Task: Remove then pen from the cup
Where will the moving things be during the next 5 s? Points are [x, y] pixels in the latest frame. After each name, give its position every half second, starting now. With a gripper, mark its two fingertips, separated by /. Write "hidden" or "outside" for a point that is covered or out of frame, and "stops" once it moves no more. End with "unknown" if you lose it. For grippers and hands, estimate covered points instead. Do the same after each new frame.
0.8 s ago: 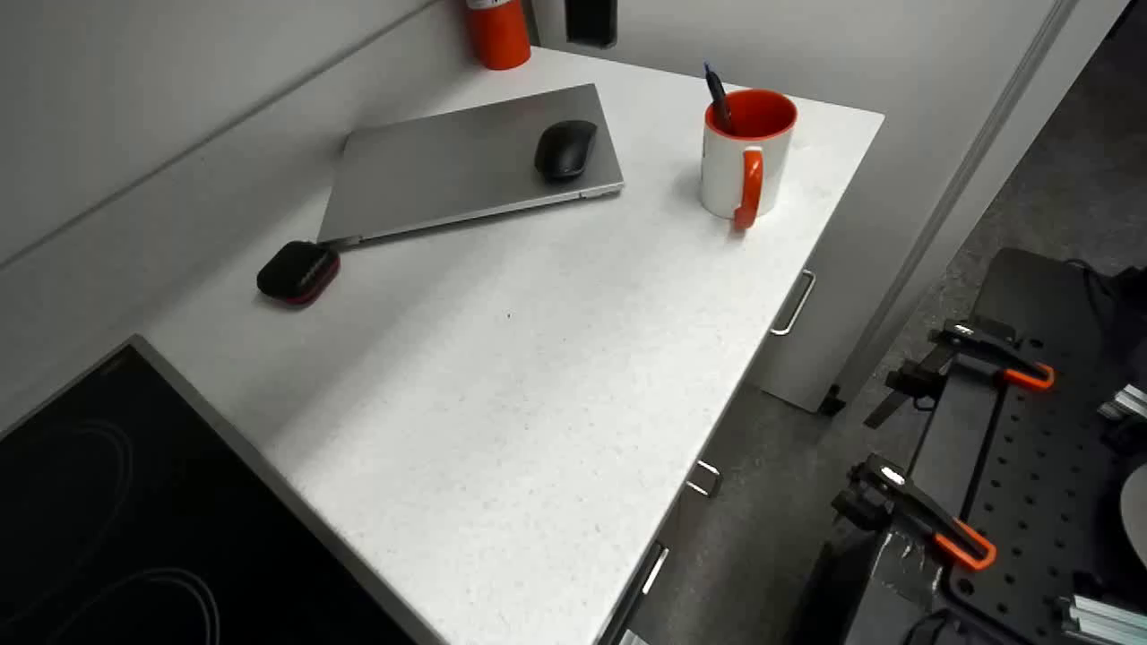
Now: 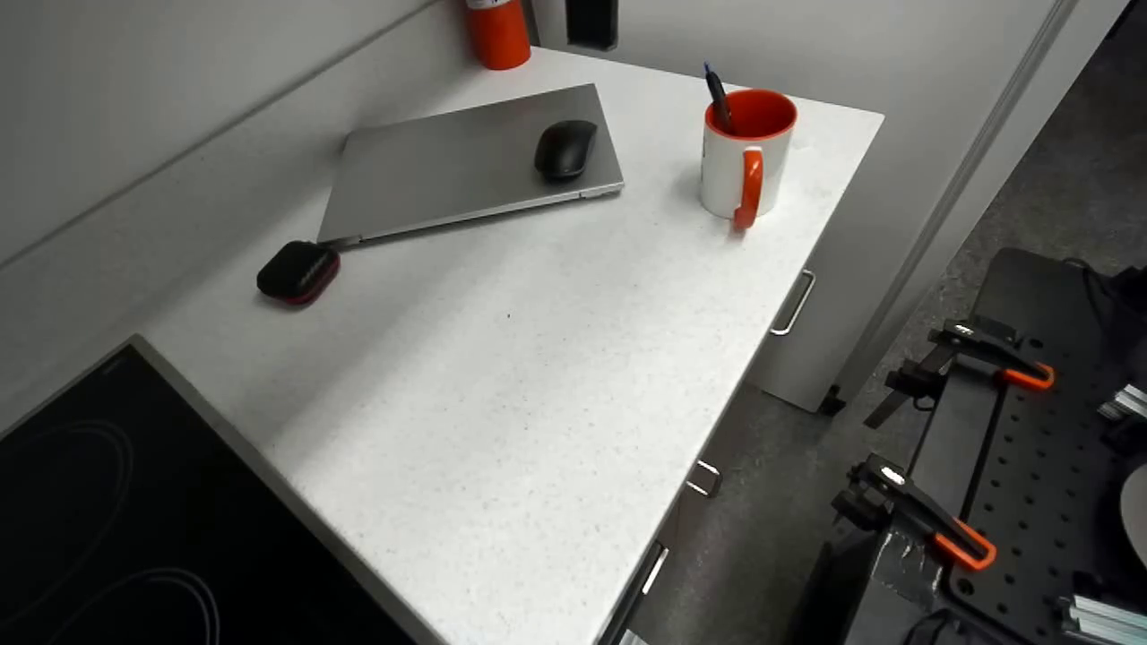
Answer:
dark ballpoint pen: [729, 125] [729, 125] [729, 125] [729, 125] [729, 125] [731, 121] [734, 85] [728, 22] [685, 94] [643, 167] [611, 220]
black robot gripper: outside outside [717, 86]/[780, 30] [712, 93]/[777, 39] [696, 107]/[752, 64] [704, 98]/[731, 82] [711, 82]/[729, 72] outside outside outside [563, 210]/[577, 195]

